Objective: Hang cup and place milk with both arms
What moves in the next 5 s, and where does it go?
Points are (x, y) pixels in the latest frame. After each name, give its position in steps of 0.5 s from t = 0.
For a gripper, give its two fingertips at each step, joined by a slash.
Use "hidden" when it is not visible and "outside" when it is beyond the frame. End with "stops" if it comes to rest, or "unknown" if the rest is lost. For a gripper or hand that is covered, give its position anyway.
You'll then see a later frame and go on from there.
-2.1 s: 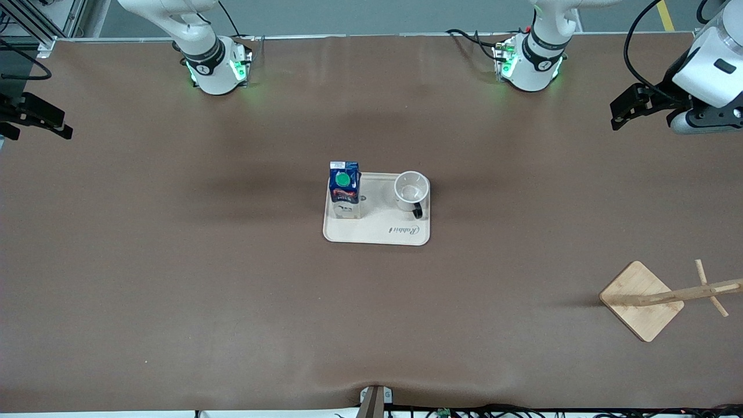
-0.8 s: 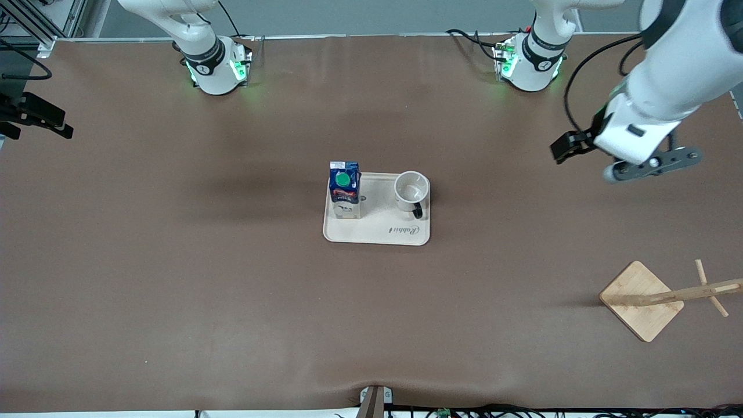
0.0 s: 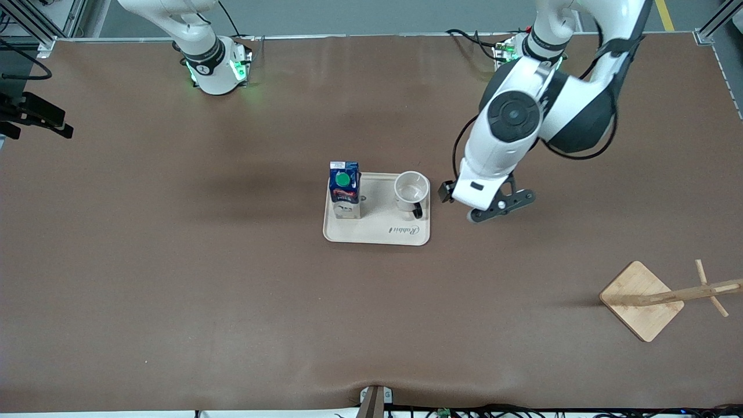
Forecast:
white smiley mug: (412, 192) (412, 192) (412, 192) (410, 193) (415, 196) (481, 212) (548, 227) (612, 241) (661, 246) (684, 260) (691, 264)
robot's left gripper: (452, 196)/(488, 183) (436, 194)/(468, 184) (422, 182)/(448, 173) (414, 181)/(432, 175) (419, 188)/(420, 187) (447, 207)/(449, 206) (528, 218)/(530, 217) (630, 234)/(633, 234) (677, 240)/(679, 240) (695, 252)/(697, 251) (700, 254)/(702, 253)
robot's right gripper: (21, 135)/(70, 134) (21, 135)/(70, 134) (22, 134)/(71, 134) (22, 134)/(71, 134) (22, 134)/(71, 134) (24, 136)/(73, 136) (35, 145)/(82, 144) (83, 167)/(126, 163) (144, 162)/(184, 157) (222, 159)/(264, 155) (269, 170)/(308, 164)

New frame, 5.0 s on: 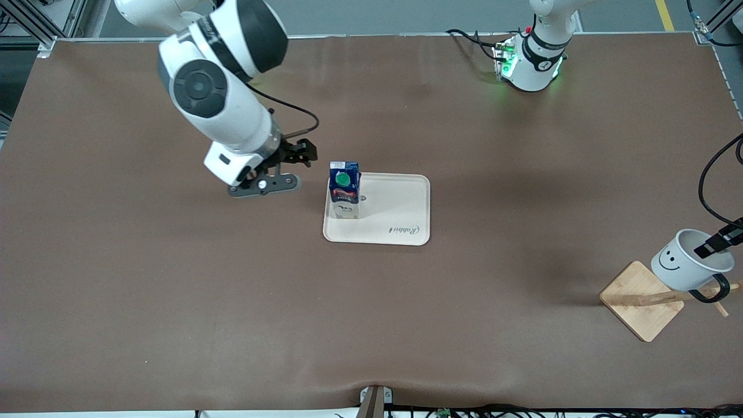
white smiley mug: (691, 264) (688, 265) (698, 264) (696, 268) (695, 291) (698, 297) (694, 284) (694, 284) (694, 284) (696, 294) (696, 293)
blue and white milk carton: (345, 189) (345, 189) (345, 189) (345, 189) (345, 189) (345, 189) (334, 189) (294, 190) (254, 190) (163, 190) (130, 193)
robot's left gripper: (700, 254)/(702, 253) (697, 255)/(698, 255) (706, 254)/(707, 253) (702, 255)/(704, 252) (694, 258)/(711, 244) (671, 229)/(702, 216) (647, 201)/(683, 187) (654, 187)/(696, 174) (658, 164)/(707, 155) (638, 143)/(689, 137) (631, 128)/(681, 122)
robot's right gripper: (269, 170)/(308, 164) (311, 175)/(347, 169) (315, 177)/(351, 172) (323, 179)/(358, 175) (329, 179)/(363, 176) (329, 179)/(362, 176) (333, 182)/(360, 179) (314, 176)/(341, 175) (240, 171)/(269, 175) (138, 177)/(166, 179) (98, 186)/(122, 186)

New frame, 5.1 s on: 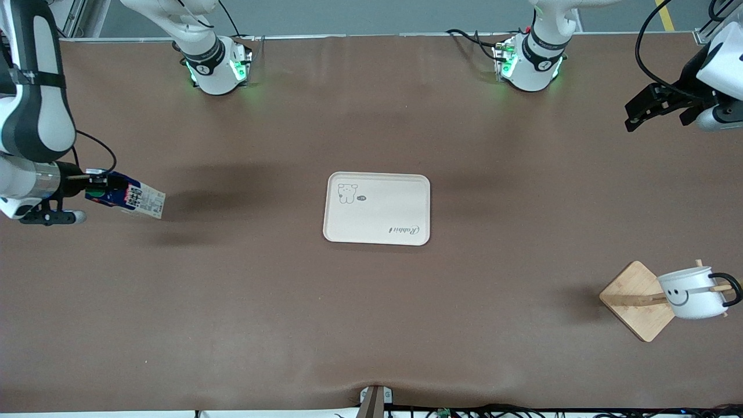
blue and white milk carton: (127, 194) (135, 193) (143, 191) (147, 190) (147, 190) (149, 187) stops
robot's right gripper: (101, 184)/(125, 184) (115, 183)/(138, 182) (122, 182)/(144, 182) (125, 181)/(147, 181) (125, 181)/(147, 181) (119, 181)/(149, 180) (119, 181)/(149, 180) (119, 181)/(149, 180) (86, 182)/(120, 180) outside/(47, 187) outside/(44, 120)

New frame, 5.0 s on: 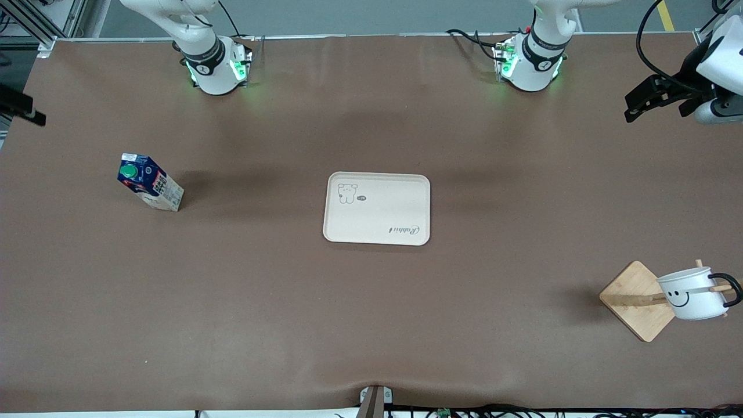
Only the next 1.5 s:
robot's right gripper: outside/(44, 120) (37, 105)/(81, 103) (21, 114)/(69, 113) (20, 125)/(70, 122)

